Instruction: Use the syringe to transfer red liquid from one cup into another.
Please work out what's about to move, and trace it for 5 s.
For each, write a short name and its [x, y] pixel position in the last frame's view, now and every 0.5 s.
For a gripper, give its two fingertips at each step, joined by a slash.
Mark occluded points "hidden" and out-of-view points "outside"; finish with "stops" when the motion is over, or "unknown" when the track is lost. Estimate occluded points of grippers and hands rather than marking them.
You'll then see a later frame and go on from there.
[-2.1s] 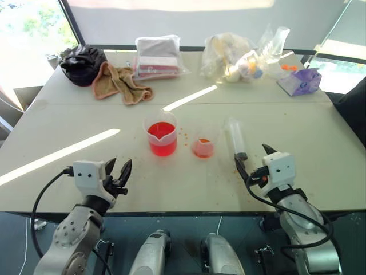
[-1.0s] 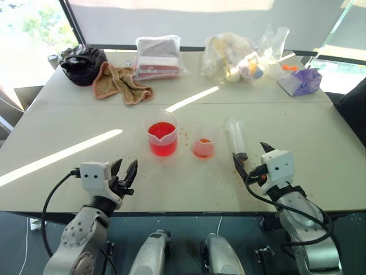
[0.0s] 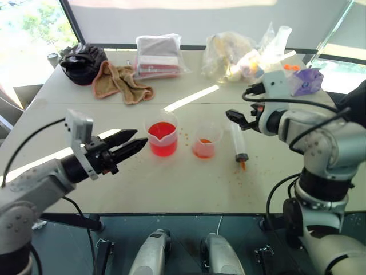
clear plastic syringe with orange tip: [237, 139] [237, 139] [240, 116] [245, 87] [177, 26] [154, 85] [152, 104] [153, 107] [153, 109] stops
left gripper: [137, 131]/[148, 139] [148, 125]/[155, 140] [138, 113]/[147, 128] [125, 97]/[136, 111] [114, 78]/[124, 94] [120, 66]/[130, 81] [140, 87]/[149, 100] [144, 84]/[155, 97] [150, 83]/[159, 95] [155, 86]/[162, 95] [159, 85]/[162, 89]
right gripper: [226, 113]/[230, 110] [222, 130]/[225, 124] [228, 115]/[232, 109] [236, 89]/[242, 86] [165, 13]/[191, 17] [142, 92]/[161, 82] [141, 109]/[157, 99] [143, 112]/[158, 101] [142, 114]/[157, 104] [143, 116]/[158, 106] [146, 116]/[160, 106]

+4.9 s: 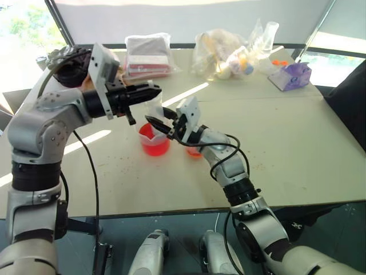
clear plastic syringe with orange tip: [155, 111] [157, 107] [156, 104] [155, 103] [144, 98] [156, 58] [197, 86] [207, 94] [207, 95] [206, 98] [205, 99]
left gripper: [158, 87]/[162, 91] [161, 80]/[165, 84] [162, 75]/[165, 79] [158, 72]/[165, 80] [115, 69]/[127, 79] [110, 69]/[122, 78] [161, 49]/[171, 58] [194, 47]/[202, 58] [202, 54]/[208, 65] [204, 62]/[207, 69] [204, 66]/[206, 71]
right gripper: [145, 116]/[160, 107] [147, 113]/[162, 104] [147, 113]/[162, 104] [145, 113]/[161, 104] [136, 109]/[152, 99] [144, 74]/[165, 63] [185, 96]/[204, 87] [194, 103]/[213, 96] [194, 104]/[213, 96] stops

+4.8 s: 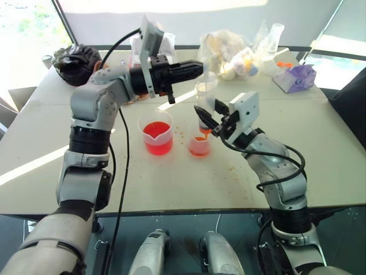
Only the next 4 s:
clear plastic syringe with orange tip: [206, 97] [204, 102] [204, 103] [203, 102] [209, 81] [224, 93] [234, 123] [234, 135] [232, 137]
left gripper: [204, 64]/[206, 69] [204, 70]/[206, 74] [202, 72]/[206, 79] [200, 71]/[204, 80] [170, 85]/[176, 95] [156, 104]/[162, 115] [151, 110]/[158, 122] [145, 110]/[153, 121] [141, 110]/[149, 121]
right gripper: [194, 105]/[212, 98] [192, 105]/[210, 98] [192, 106]/[210, 99] [191, 105]/[209, 97] [196, 86]/[216, 77] [213, 94]/[224, 88] [223, 121]/[228, 113] [227, 124]/[231, 116] [232, 112]/[236, 108]

